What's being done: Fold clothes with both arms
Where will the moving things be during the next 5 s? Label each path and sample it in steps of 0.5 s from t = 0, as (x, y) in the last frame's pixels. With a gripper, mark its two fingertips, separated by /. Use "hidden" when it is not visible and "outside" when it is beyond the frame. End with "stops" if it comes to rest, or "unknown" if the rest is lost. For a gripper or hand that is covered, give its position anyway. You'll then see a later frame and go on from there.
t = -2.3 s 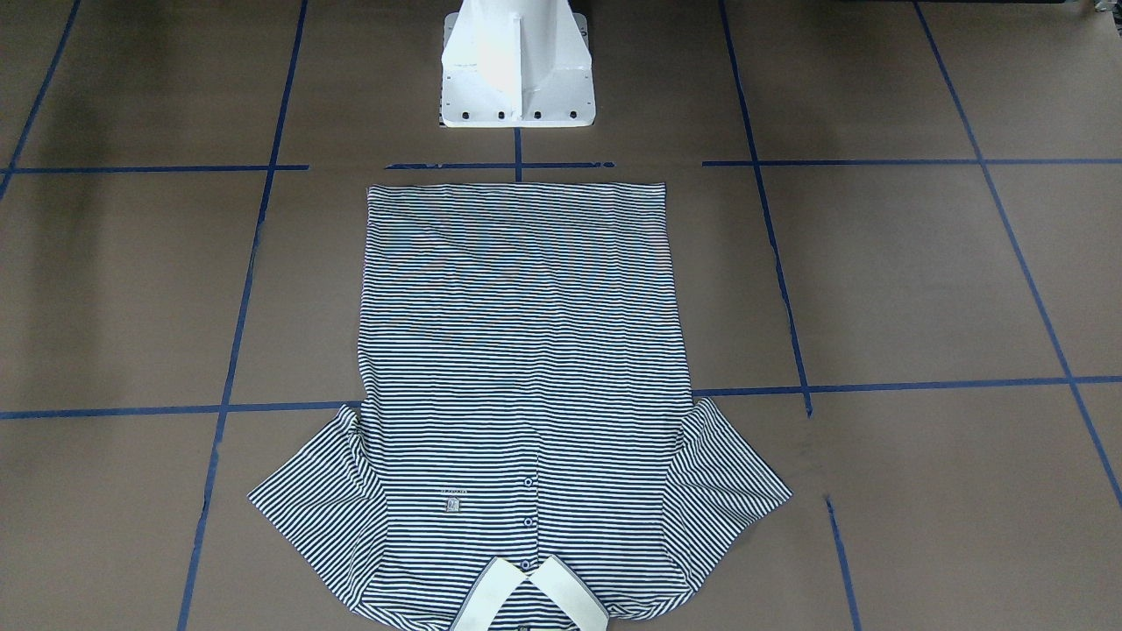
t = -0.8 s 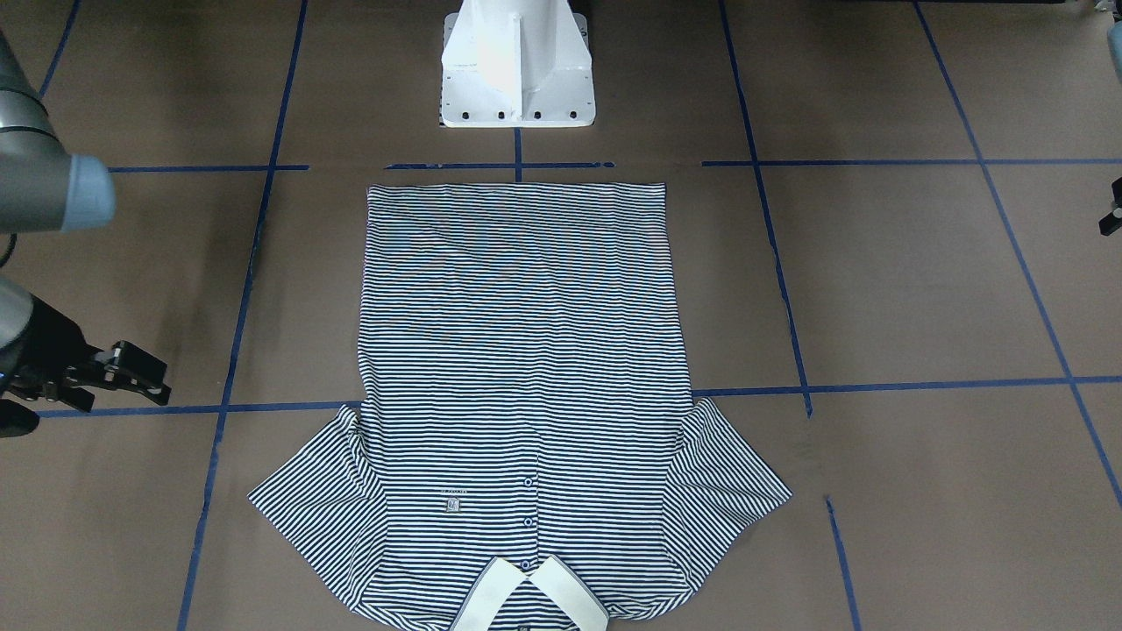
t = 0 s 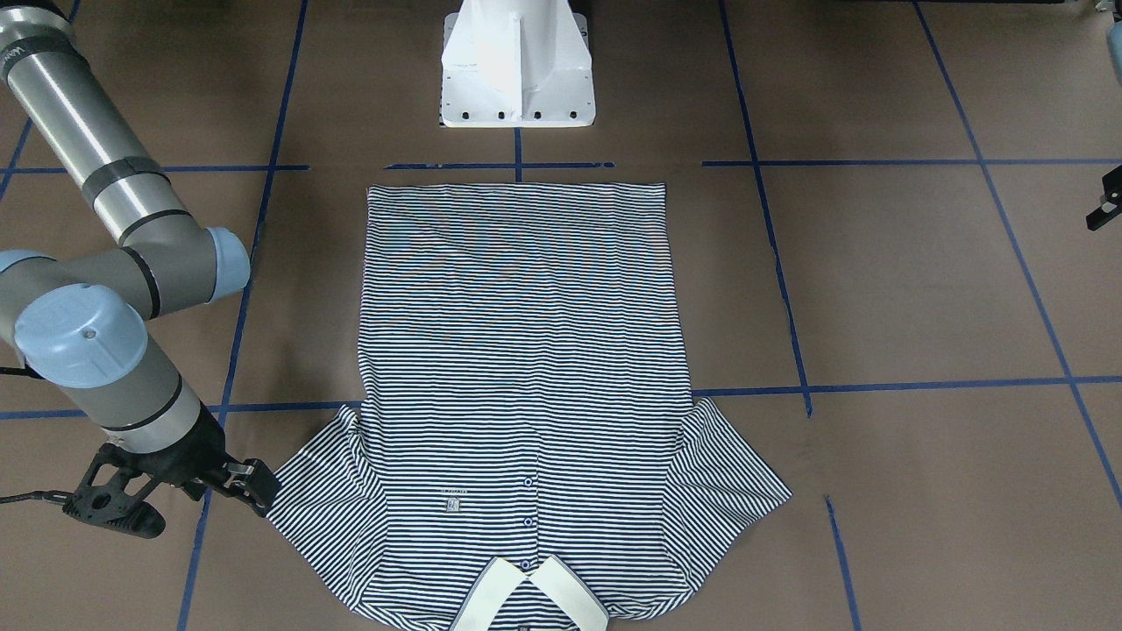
robot's left gripper: outside/(1089, 228) outside/(1088, 227) outside/(1087, 226) outside/(1083, 223) outside/(1080, 221) outside/(1077, 216) outside/(1076, 213) (1065, 273)/(999, 248) (910, 360)/(843, 356) (823, 468)/(763, 470) (801, 503)/(757, 503)
robot's right gripper: (266, 509)/(205, 495) (287, 508)/(233, 494) (286, 508)/(243, 496) (277, 501)/(274, 500) (315, 491)/(314, 491) (413, 494)/(412, 494) (435, 505)/(434, 504) (456, 486)/(414, 476) (406, 432)/(341, 421) (373, 401)/(310, 394) (364, 382)/(301, 376)

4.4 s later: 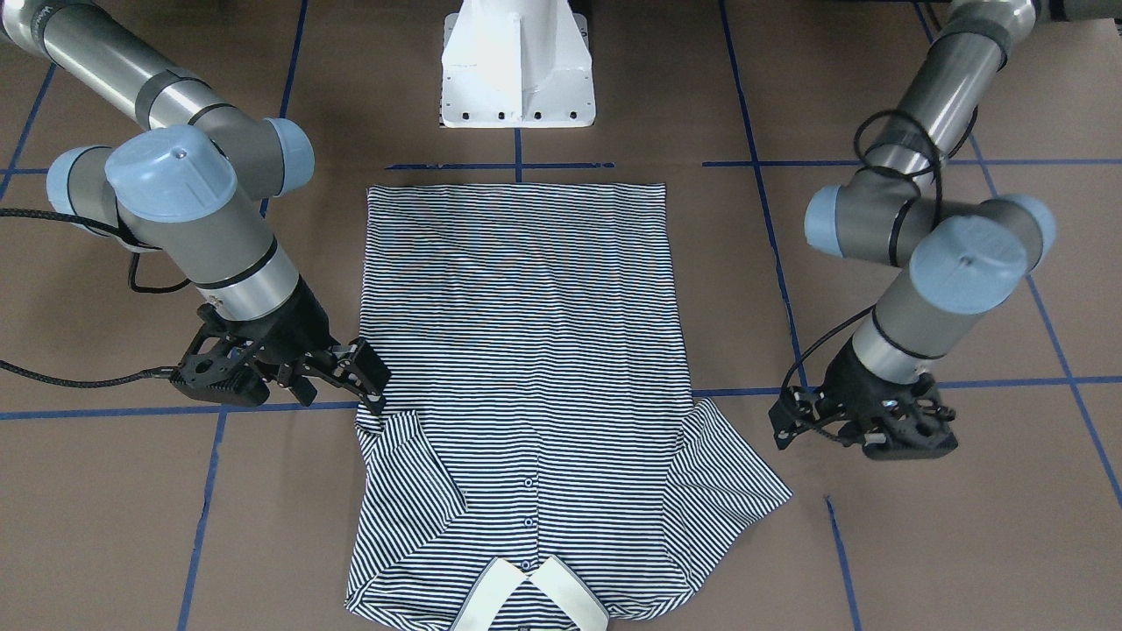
robot's left gripper: (842, 439)/(780, 441) (803, 502)/(756, 502) (793, 497)/(750, 496) (782, 493)/(757, 492) (747, 495)/(746, 495) (686, 491)/(685, 491) (653, 507)/(652, 507) (604, 486)/(603, 486) (615, 478)/(579, 477) (642, 381)/(605, 374) (664, 345)/(623, 334)
robot's right gripper: (379, 409)/(315, 401) (365, 384)/(302, 378) (365, 380)/(302, 375) (365, 380)/(302, 374) (365, 380)/(302, 375) (363, 381)/(300, 375) (359, 381)/(297, 375) (361, 381)/(298, 375) (365, 377)/(302, 371) (389, 267)/(334, 256) (404, 195)/(363, 176)

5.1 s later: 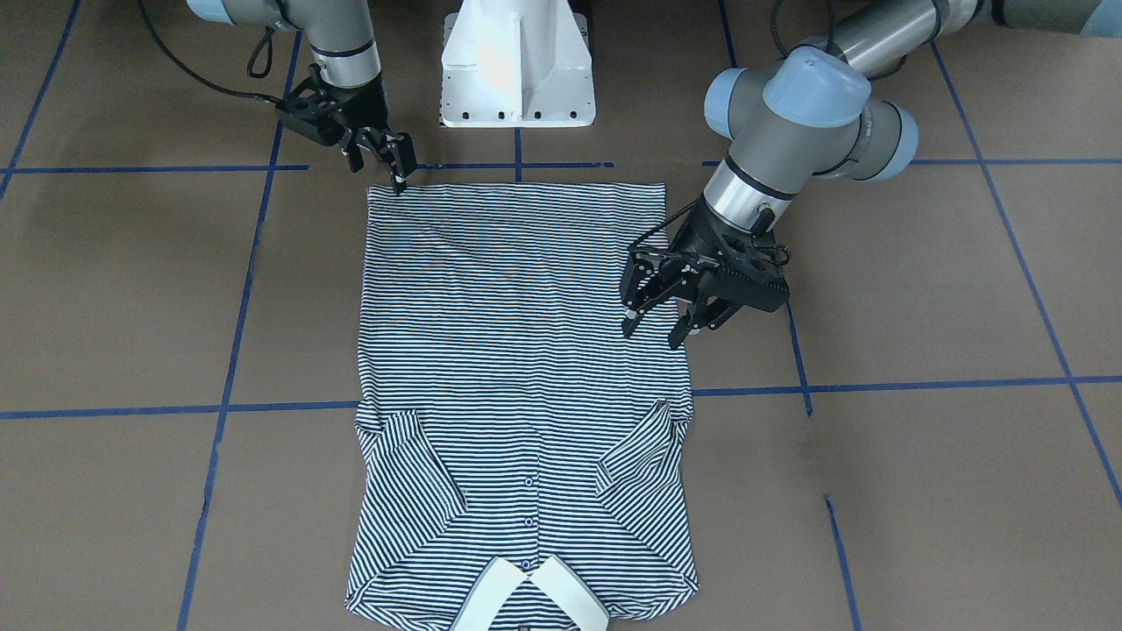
robot's left gripper: (668, 346)/(626, 335) (674, 347)/(631, 335) (675, 346)/(631, 335) (676, 347)/(633, 336) (677, 346)/(633, 336) (687, 289)/(647, 286) (671, 224)/(639, 228) (670, 191)/(638, 197) (673, 187)/(644, 192) (663, 188)/(649, 191) (646, 178)/(646, 178)
robot's right gripper: (401, 192)/(361, 172) (398, 194)/(362, 174) (395, 196)/(363, 178) (382, 196)/(369, 189) (376, 193)/(375, 193) (378, 185)/(377, 184) stops

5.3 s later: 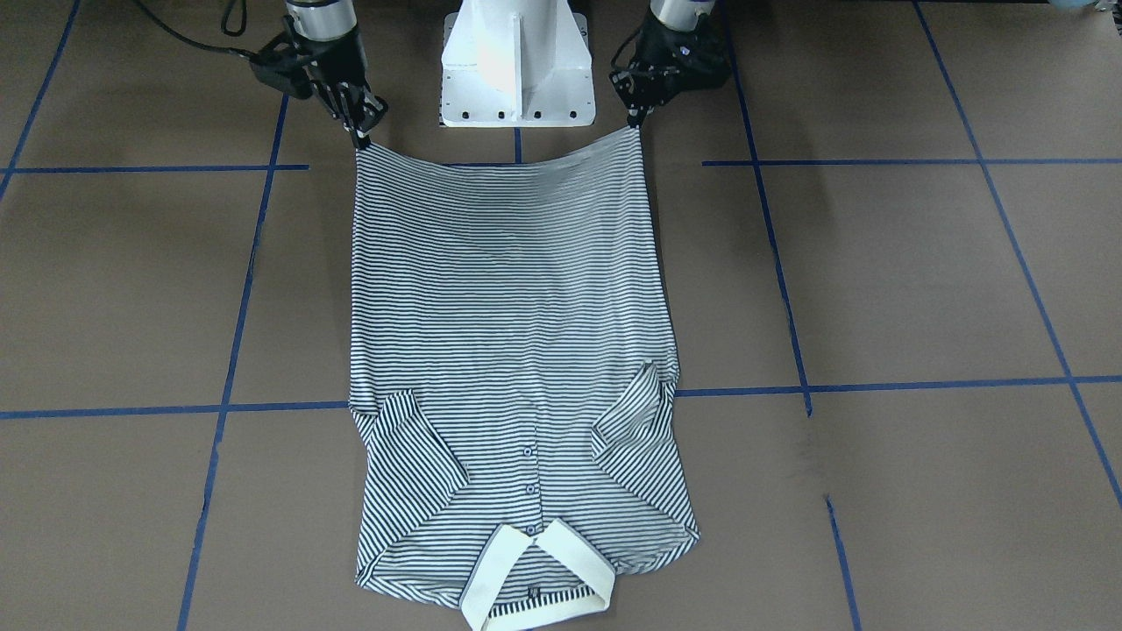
striped polo shirt: (515, 382) (524, 389) (532, 395) (540, 401) (541, 403) (541, 405) (542, 407) (542, 407) (542, 407) (534, 392) (502, 332)
robot's left gripper: (632, 130)/(632, 130) (631, 88)/(630, 88) (672, 265)/(672, 265) (729, 409)/(728, 409) (744, 463)/(744, 463) (748, 464)/(734, 467) (754, 454)/(730, 456) (755, 445)/(727, 447) stops
robot's right gripper: (365, 149)/(365, 148) (349, 124)/(349, 124) (365, 283)/(365, 283) (365, 443)/(364, 442) (372, 493)/(372, 493) (390, 508)/(365, 492) (391, 429)/(354, 411) (396, 353)/(355, 334) (402, 336)/(361, 318) (396, 331)/(369, 319) (385, 302)/(384, 301)

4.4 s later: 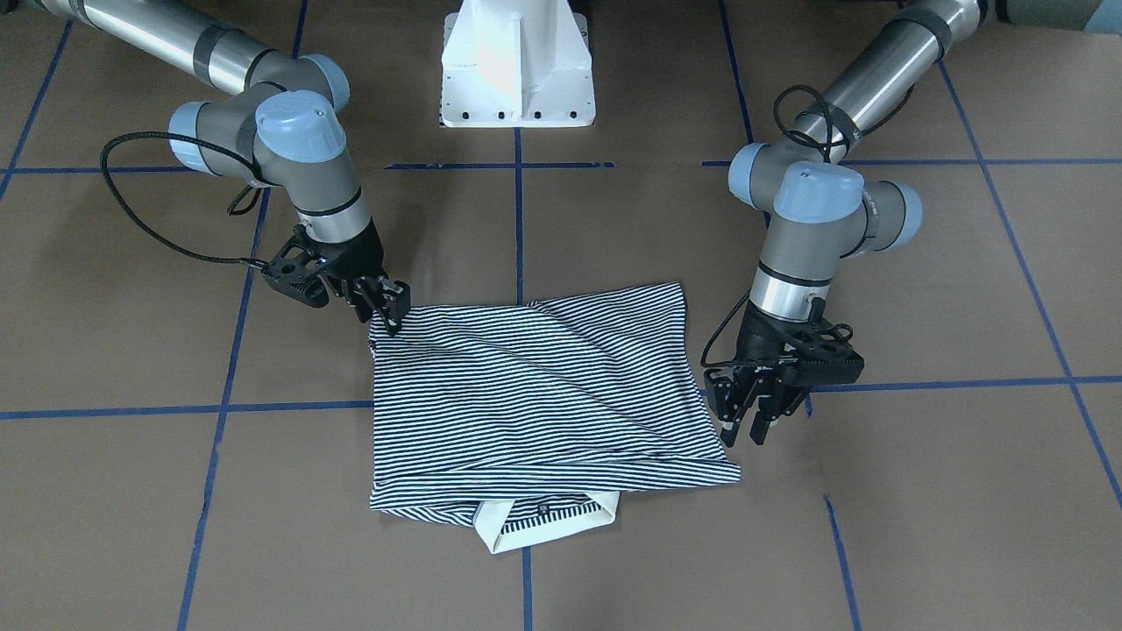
striped polo shirt: (542, 407) (510, 346) (478, 286) (446, 226) (446, 228) (447, 230) (447, 230) (447, 230) (447, 230) (447, 230) (481, 262)
robot's left gripper: (753, 443)/(726, 445) (754, 441)/(727, 443) (751, 435)/(723, 437) (722, 389)/(695, 388) (652, 275)/(627, 272) (618, 216)/(589, 218) (612, 208)/(583, 212) (619, 219)/(590, 224) (620, 225)/(593, 229) (620, 231)/(600, 234) (625, 251)/(624, 251)
robot's right gripper: (400, 333)/(364, 316) (386, 316)/(385, 316) (373, 195)/(372, 195) (387, 65)/(385, 65) (381, 108)/(349, 100) (359, 191)/(315, 177) (353, 211)/(308, 196) stops

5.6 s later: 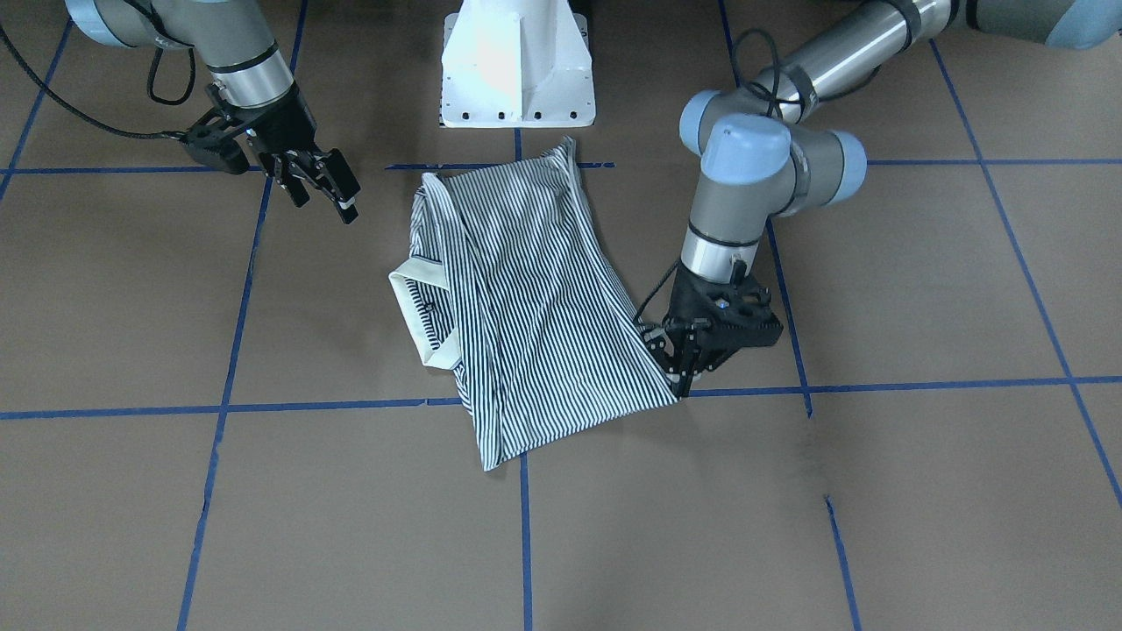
striped polo shirt: (524, 303) (559, 339) (587, 368) stops
robot's left gripper: (678, 394)/(677, 394) (722, 509)/(711, 510) (741, 439)/(714, 437) (748, 409)/(721, 405) (746, 406)/(719, 403) (746, 405)/(718, 401) (748, 399)/(721, 394) (748, 393)/(721, 389) (753, 386)/(726, 381) stops
robot's right gripper: (352, 221)/(307, 206) (378, 224)/(333, 211) (460, 256)/(410, 243) (539, 257)/(480, 254) (544, 241)/(487, 250) (535, 233)/(481, 242) (480, 240)/(424, 250) (467, 237)/(408, 245) (531, 251)/(476, 244) (533, 251)/(486, 237) (528, 252)/(486, 237)

